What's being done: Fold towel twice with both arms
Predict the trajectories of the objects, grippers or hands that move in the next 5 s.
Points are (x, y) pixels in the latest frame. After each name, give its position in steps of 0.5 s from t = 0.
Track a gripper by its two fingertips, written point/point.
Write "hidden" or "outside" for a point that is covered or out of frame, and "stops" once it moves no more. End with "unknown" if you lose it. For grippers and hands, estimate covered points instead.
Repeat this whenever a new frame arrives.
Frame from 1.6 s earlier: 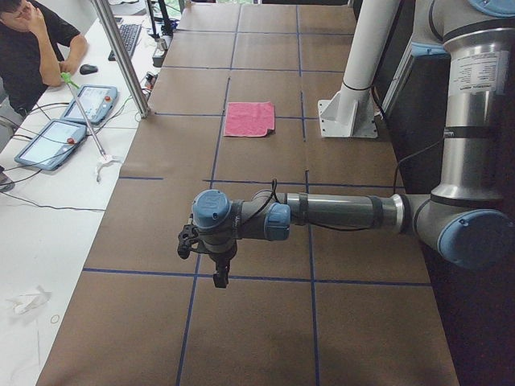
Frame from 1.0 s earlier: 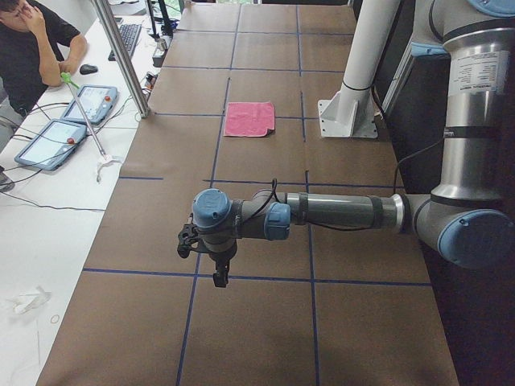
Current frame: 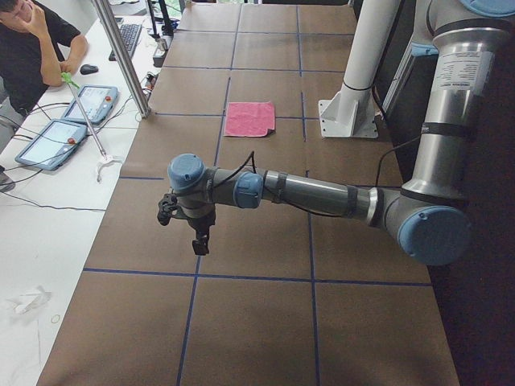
robot's left gripper: (207, 254)/(213, 227) (199, 204)/(204, 183) (209, 162)/(209, 144) (232, 135)/(226, 120) (258, 123)/(249, 112) (274, 123)/(265, 112) (277, 125)/(267, 114) (276, 128)/(267, 118) (274, 133)/(265, 123) (272, 136)/(263, 126) (271, 137)/(263, 127)
robot's right gripper: (247, 3)/outside (238, 15)/(238, 7) (238, 33)/(240, 25) (245, 52)/(250, 44) (253, 67)/(259, 58) (263, 80)/(270, 71) (262, 91)/(270, 82) (261, 94)/(269, 84) (261, 95)/(269, 86) (260, 99)/(268, 90) (260, 99)/(267, 90)

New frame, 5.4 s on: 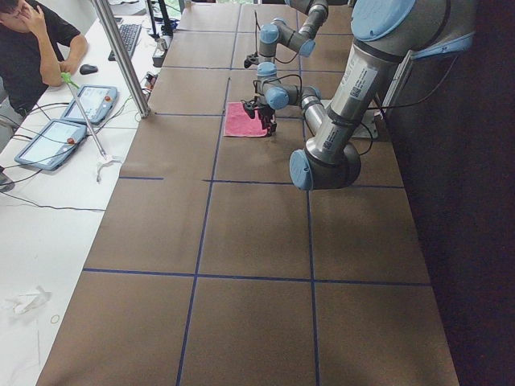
robot's right gripper: (260, 99)/(267, 90) (260, 99)/(267, 90) (260, 99)/(267, 90) (260, 99)/(267, 90) (260, 98)/(268, 89) (261, 100)/(269, 91) (265, 104)/(273, 95) (266, 105)/(274, 96) (266, 107)/(274, 98) (267, 107)/(272, 102) (269, 105)/(270, 104)

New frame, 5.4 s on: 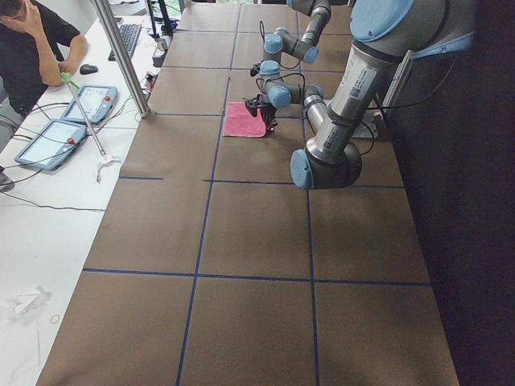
robot's left gripper: (268, 132)/(268, 132) (269, 131)/(269, 130) (271, 129)/(270, 128) (276, 127)/(275, 126) (276, 126)/(276, 126) (275, 125)/(275, 125) (272, 124)/(272, 124) (271, 124)/(271, 124) (271, 125)/(271, 124) (267, 123)/(267, 123) (259, 124)/(259, 124)

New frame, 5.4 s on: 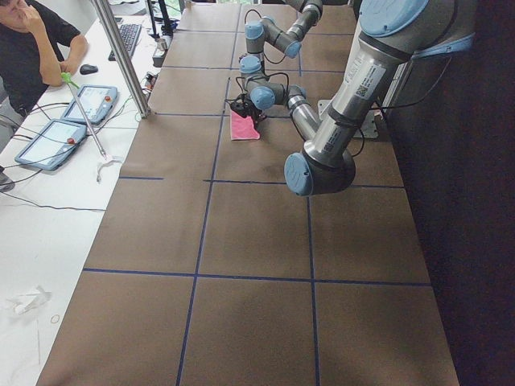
robot's left gripper: (256, 125)/(256, 125) (254, 126)/(254, 126) (250, 130)/(250, 130) (247, 130)/(246, 130) (245, 131)/(245, 131) (243, 131)/(242, 130) (239, 130)/(233, 127) (233, 133)/(219, 121) (232, 134)/(223, 118) (236, 134)/(231, 117) (246, 141)/(243, 125)
robot's right gripper: (259, 97)/(259, 97) (254, 96)/(255, 96) (249, 98)/(249, 98) (245, 98)/(245, 98) (243, 98)/(243, 98) (240, 100)/(241, 99) (231, 100)/(237, 98) (214, 86)/(228, 83) (217, 72)/(228, 68) (223, 59)/(230, 54) (225, 40)/(228, 32)

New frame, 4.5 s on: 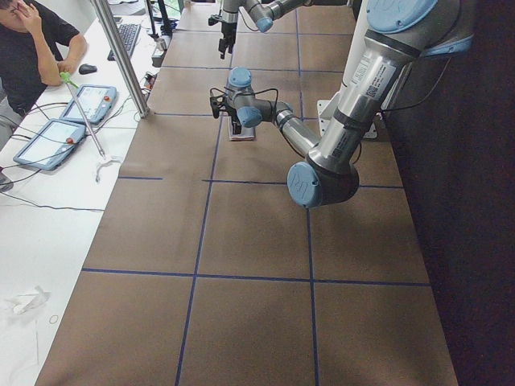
robot's left gripper: (235, 134)/(231, 117) (246, 141)/(243, 125) (250, 145)/(246, 129) (252, 142)/(250, 131) (253, 142)/(251, 133) (255, 142)/(253, 133) (255, 140)/(254, 135) (254, 137)/(254, 137) (254, 134)/(254, 134) (250, 124)/(250, 124) (249, 112)/(249, 112)
robot's right gripper: (223, 59)/(230, 54) (225, 40)/(228, 32) (228, 32)/(230, 24) stops

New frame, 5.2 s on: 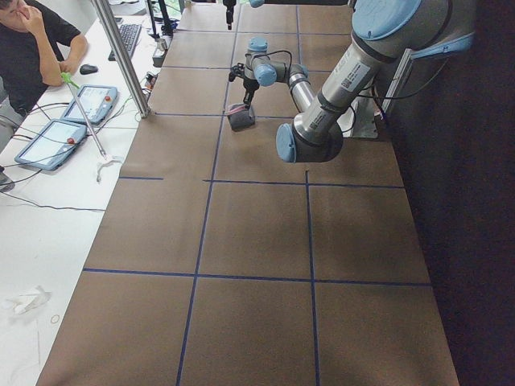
robot's left gripper: (248, 109)/(248, 109) (246, 104)/(246, 104) (249, 100)/(249, 100) (249, 100)/(250, 99) (239, 104)/(247, 95) (228, 111)/(236, 98) (205, 130)/(215, 115) (187, 178)/(201, 159) (188, 245)/(203, 221) (199, 285)/(212, 257) (207, 285)/(215, 256)
robot's right gripper: (230, 30)/(232, 22) (230, 29)/(232, 22) (230, 28)/(232, 21) (230, 28)/(232, 21) (229, 27)/(231, 20) (225, 23)/(227, 17) (222, 12)/(223, 5) (225, 0)/outside (239, 1)/outside (247, 2)/outside outside

